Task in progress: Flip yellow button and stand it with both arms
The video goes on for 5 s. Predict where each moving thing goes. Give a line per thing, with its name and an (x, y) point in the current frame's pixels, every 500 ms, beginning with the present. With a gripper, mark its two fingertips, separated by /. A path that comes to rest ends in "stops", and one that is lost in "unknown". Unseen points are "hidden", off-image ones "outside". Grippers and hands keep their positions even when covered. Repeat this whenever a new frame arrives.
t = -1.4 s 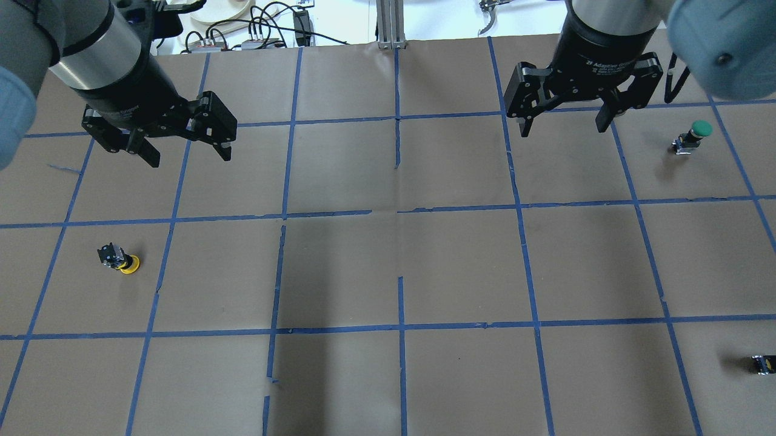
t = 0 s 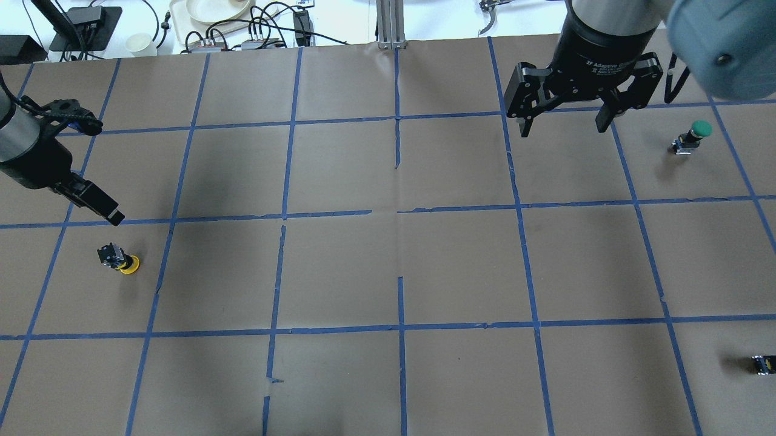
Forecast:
yellow push button: (119, 259) (119, 259) (119, 259) (119, 259) (121, 258) (144, 249) (213, 234) (286, 216) (341, 164) (354, 144) (358, 138)
robot's left gripper: (83, 202)/(117, 219) (81, 222)/(105, 249) (96, 239)/(112, 270) (103, 241)/(115, 271) (110, 245)/(116, 263) (130, 238)/(135, 252) (189, 229)/(195, 236) (276, 219)/(278, 217) (336, 173)/(335, 164) (348, 155)/(346, 142) (354, 147)/(351, 132)
robot's right gripper: (526, 131)/(597, 127) (526, 131)/(597, 127) (526, 131)/(597, 128) (526, 131)/(596, 128) (526, 132)/(596, 128) (524, 132)/(594, 128) (524, 132)/(594, 129) (523, 133)/(593, 130) (523, 134)/(593, 130) (514, 121)/(582, 132) (473, 103)/(529, 146)

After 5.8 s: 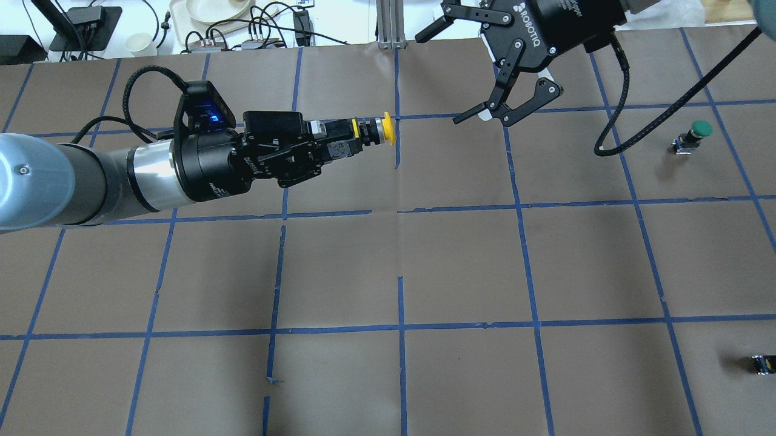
robot's left gripper: (354, 146)/(351, 130) (355, 147)/(351, 130) (355, 148)/(352, 131) (356, 148)/(353, 132) (356, 148)/(353, 131) (356, 148)/(353, 131) (356, 147)/(353, 131) (356, 145)/(352, 127) (356, 144)/(352, 127) (356, 144)/(352, 127) (349, 156)/(339, 118)
robot's right gripper: (420, 44)/(454, 118) (411, 53)/(445, 128) (395, 88)/(432, 158) (388, 109)/(424, 170) (385, 107)/(420, 167) (383, 108)/(416, 163) (378, 103)/(409, 159) (372, 103)/(405, 160) (373, 113)/(394, 151) (374, 117)/(390, 146) (375, 116)/(391, 144)

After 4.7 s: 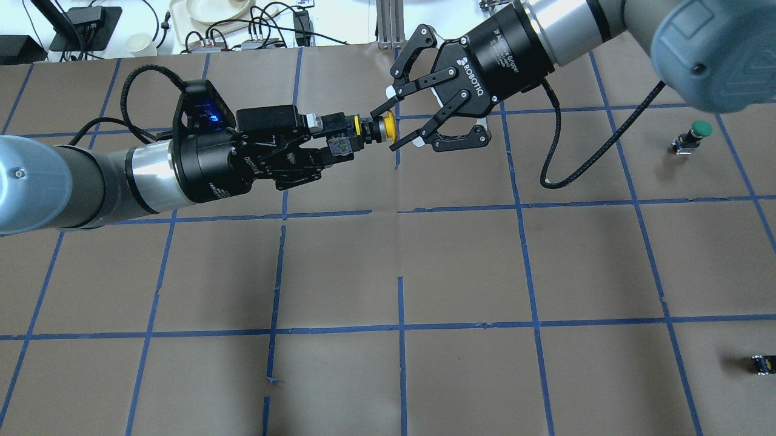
yellow push button: (361, 132) (380, 134) (422, 142) (526, 175) (639, 184) (682, 201) (722, 219) (758, 235) (751, 240) (745, 243) (740, 245)
robot's left gripper: (355, 149)/(349, 124) (344, 157)/(334, 115) (313, 171)/(310, 128) (282, 190)/(290, 158) (247, 204)/(273, 185) (210, 201)/(253, 190) (197, 166)/(254, 166) (188, 151)/(248, 150) (165, 129)/(228, 131) stops
robot's right gripper: (374, 117)/(390, 145) (383, 116)/(399, 144) (432, 124)/(450, 149) (527, 157)/(552, 169) (633, 168)/(661, 171) (738, 209)/(767, 218) outside outside (762, 231)/outside (753, 235)/(770, 250) (749, 236)/(765, 251)

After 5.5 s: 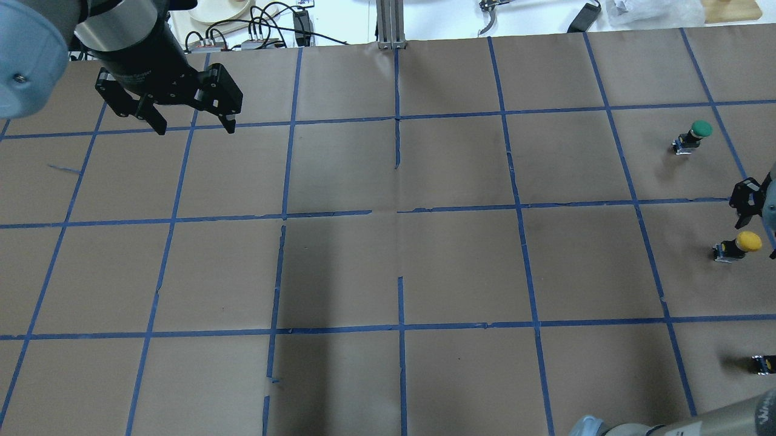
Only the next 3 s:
robot's right gripper: (745, 228)/(775, 254) (760, 213)/outside (759, 165)/outside (685, 138)/(755, 168) (657, 134)/(729, 157) (602, 139)/(673, 153) (546, 138)/(617, 143)

